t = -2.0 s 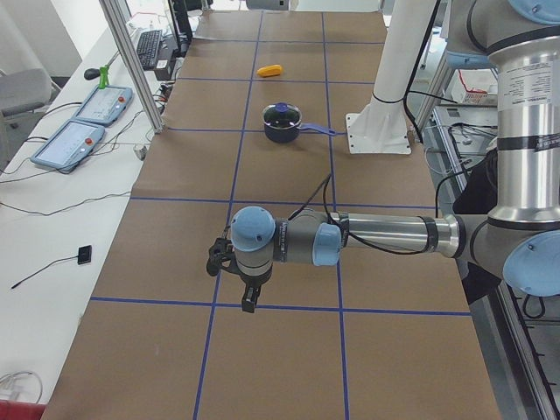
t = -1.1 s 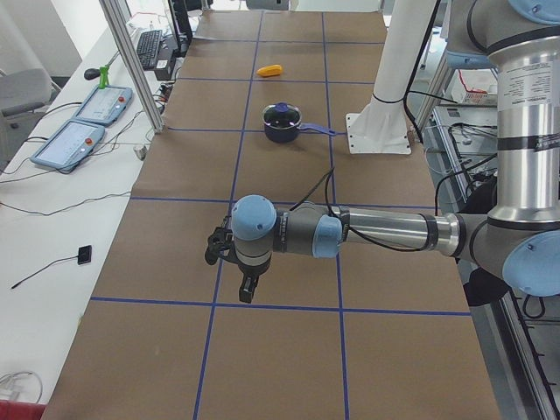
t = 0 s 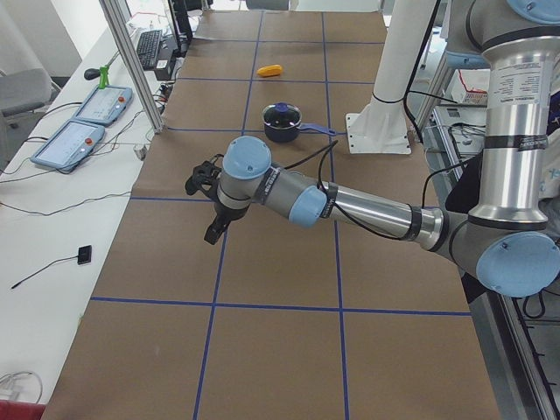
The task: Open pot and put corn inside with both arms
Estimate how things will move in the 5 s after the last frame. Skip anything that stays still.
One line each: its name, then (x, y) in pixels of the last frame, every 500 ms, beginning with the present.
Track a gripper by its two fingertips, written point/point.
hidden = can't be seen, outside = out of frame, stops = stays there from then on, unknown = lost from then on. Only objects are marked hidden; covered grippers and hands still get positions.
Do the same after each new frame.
glass lid with blue knob: (282, 115) (282, 115) (282, 115) (282, 115) (282, 115) (282, 115) (281, 113) (280, 111) (279, 109) (271, 122) (261, 144)
robot's left gripper: (214, 239)/(233, 214) (218, 198)/(229, 173) (232, 162)/(238, 141) (259, 127)/(260, 110) (280, 112)/(279, 98) (281, 109)/(279, 96) (280, 115)/(278, 102) (281, 115)/(280, 105) (279, 109)/(279, 100) (266, 122)/(269, 113) (252, 166)/(260, 156)
robot's right gripper: (266, 0)/outside (262, 13)/(262, 7) (262, 30)/(263, 23) (264, 38)/(265, 31) stops

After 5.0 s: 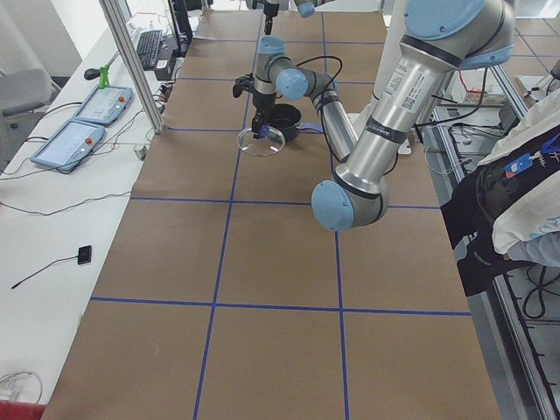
glass lid with blue knob: (261, 140) (265, 199) (266, 238) (264, 246) (263, 250) (263, 250) (263, 250) (263, 250) (263, 250) (263, 250) hidden
robot's left gripper: (252, 163)/(260, 152) (258, 213)/(268, 201) (259, 240)/(270, 227) (256, 249)/(267, 237) (252, 248)/(267, 230) (231, 266)/(246, 245) (228, 307)/(243, 278) (234, 320)/(246, 289) stops
robot's right gripper: (265, 42)/(265, 34) (265, 42)/(265, 34) (265, 42)/(265, 34) (265, 42)/(265, 34) (265, 42)/(265, 34) (266, 42)/(265, 35) (266, 45)/(265, 37) (270, 63)/(269, 54) (274, 75)/(272, 67) (273, 76)/(272, 72) (264, 68)/(263, 65)

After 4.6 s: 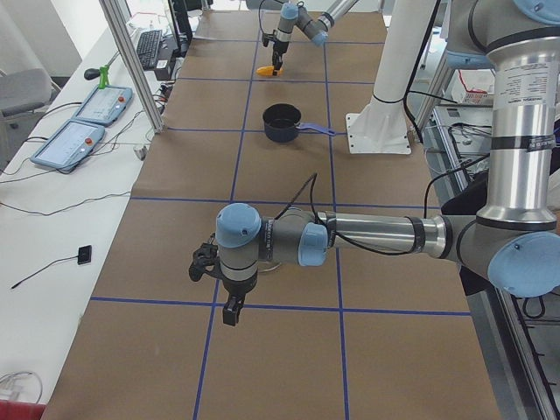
yellow corn cob: (270, 71) (267, 77) (264, 84) (270, 99) (278, 115) (282, 124) stops
robot's left gripper: (235, 320)/(247, 289) (237, 322)/(249, 290) (243, 318)/(251, 286) (247, 317)/(253, 284) (246, 316)/(253, 284) (248, 321)/(255, 288) (246, 318)/(254, 285) stops
robot's right gripper: (273, 76)/(272, 72) (262, 68)/(261, 64) (259, 81)/(260, 77) (275, 107)/(275, 103) (276, 113)/(277, 104) (244, 79)/(245, 69) (227, 34)/(225, 24) (251, 18)/(249, 10) (265, 15)/(264, 6) stops

